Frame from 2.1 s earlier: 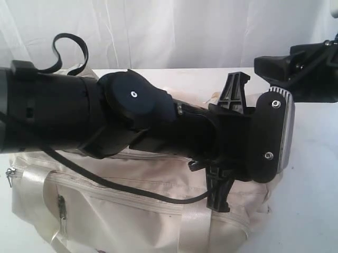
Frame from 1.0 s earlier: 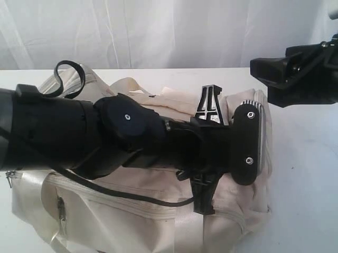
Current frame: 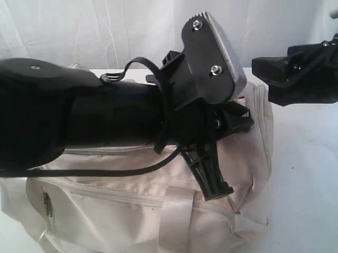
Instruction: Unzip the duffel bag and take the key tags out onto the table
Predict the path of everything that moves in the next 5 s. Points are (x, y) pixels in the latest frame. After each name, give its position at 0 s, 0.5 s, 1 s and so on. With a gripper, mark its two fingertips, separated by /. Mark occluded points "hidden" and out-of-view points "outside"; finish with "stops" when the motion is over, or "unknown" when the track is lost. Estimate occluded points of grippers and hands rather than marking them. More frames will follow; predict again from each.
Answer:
robot's left gripper: (249, 111)/(258, 124) (236, 86)/(245, 98) (231, 81)/(240, 93) (232, 82)/(241, 93) (233, 82)/(242, 94) (235, 84)/(245, 95) stops
robot's right gripper: (253, 65)/(287, 53) (228, 113)/(256, 98) (220, 128)/(240, 100) (226, 121)/(247, 93) (221, 128)/(240, 100) (221, 123)/(232, 105) (220, 123)/(227, 111) (224, 115)/(226, 112) (225, 115)/(226, 113) (216, 131)/(233, 100) (213, 119)/(228, 96)

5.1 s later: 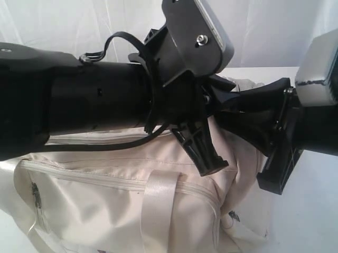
cream duffel bag: (131, 164) (132, 166) (133, 170) stops
robot's left gripper: (236, 84)/(245, 96) (235, 84)/(244, 95) (238, 56)/(271, 98) (114, 51)/(125, 58) (53, 72)/(56, 74) (19, 55)/(22, 57) outside outside outside outside outside/(39, 110)
robot's right gripper: (213, 119)/(225, 99) (217, 114)/(222, 106) (220, 111)/(220, 110) (232, 120)/(233, 118) (219, 196)/(220, 194) outside outside outside outside stops

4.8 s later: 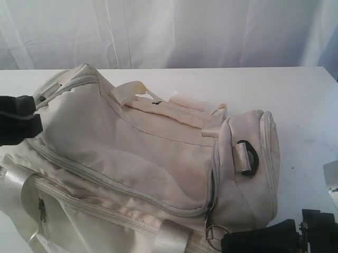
cream duffel bag: (135, 170) (136, 170) (142, 170) stops
robot's left gripper: outside/(33, 97) (44, 150)/(57, 147) (78, 160)/(81, 159) (79, 140)/(83, 139) (81, 135)/(85, 135) (103, 155)/(129, 177) (157, 224)/(179, 246) (188, 231)/outside (196, 245)/outside (208, 247)/(212, 252) (215, 244)/(217, 248)
robot's right gripper: outside/(221, 252) outside/(221, 252) outside outside outside (208, 240)/(208, 239) (205, 251)/(206, 250) outside outside outside outside/(207, 252)

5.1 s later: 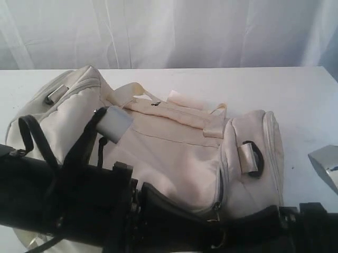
cream duffel bag: (143, 170) (140, 170) (138, 170) (138, 170) (135, 169) (144, 166) (154, 163) (157, 163) (158, 165) stops
robot's left gripper: (216, 243)/(219, 247) outside outside (159, 216)/(162, 220) (165, 198)/(168, 202) (137, 202)/(140, 205) (64, 176)/(68, 178) (8, 149)/(12, 151) (5, 151)/(9, 153) (37, 178)/(40, 180) (37, 173)/(41, 175)
robot's right gripper: outside/(208, 242) (201, 231)/(214, 198) (209, 203)/(224, 165) (200, 226)/(205, 168) (198, 199)/(199, 183) (236, 147)/(238, 143) (263, 130)/(266, 126) (264, 127)/(268, 123) (214, 154)/(239, 109) (97, 167)/(110, 121) (64, 159)/(68, 148)

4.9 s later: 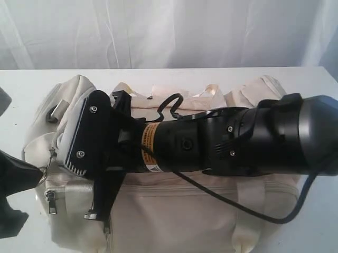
cream duffel bag: (158, 166) (165, 168) (166, 167) (166, 165) (163, 166) stops
robot's left gripper: (38, 176)/(42, 178) (37, 125)/(42, 127) (62, 107)/(70, 110) (73, 75)/(75, 76) (34, 79)/(37, 80) (14, 83)/(17, 84) (42, 121)/(44, 123) (29, 102)/(68, 119) (49, 104)/(87, 113) (47, 101)/(85, 112) (45, 116)/(80, 127)
robot's right gripper: (60, 166)/(68, 141) (74, 168)/(75, 164) (79, 177)/(80, 174) (90, 158)/(91, 155) (78, 196)/(90, 157) (65, 155)/(86, 101) (82, 202)/(104, 145) (87, 226)/(106, 171) (87, 232)/(106, 178) (94, 242)/(109, 196) (96, 236)/(112, 191)

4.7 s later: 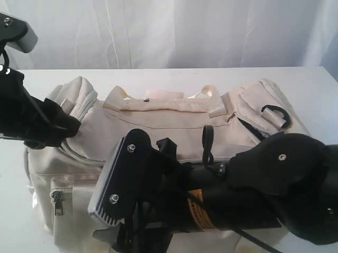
robot's left gripper: (43, 110)/(81, 122) (41, 109)/(76, 123) (59, 127)/(90, 136) (76, 121)/(79, 122) (73, 107)/(76, 108) (74, 101)/(77, 103) (72, 100)/(75, 101) (71, 101)/(74, 102) (70, 105)/(74, 106) (68, 104)/(71, 105) (63, 87)/(67, 89)
robot's right gripper: (95, 239)/(111, 193) (100, 229)/(116, 186) (101, 225)/(118, 183) (102, 225)/(118, 182) (94, 243)/(105, 194) (91, 202)/(93, 163) (91, 194)/(95, 156) (97, 165)/(103, 129) (76, 160)/(81, 135) (58, 152)/(59, 150) (61, 167)/(62, 165)

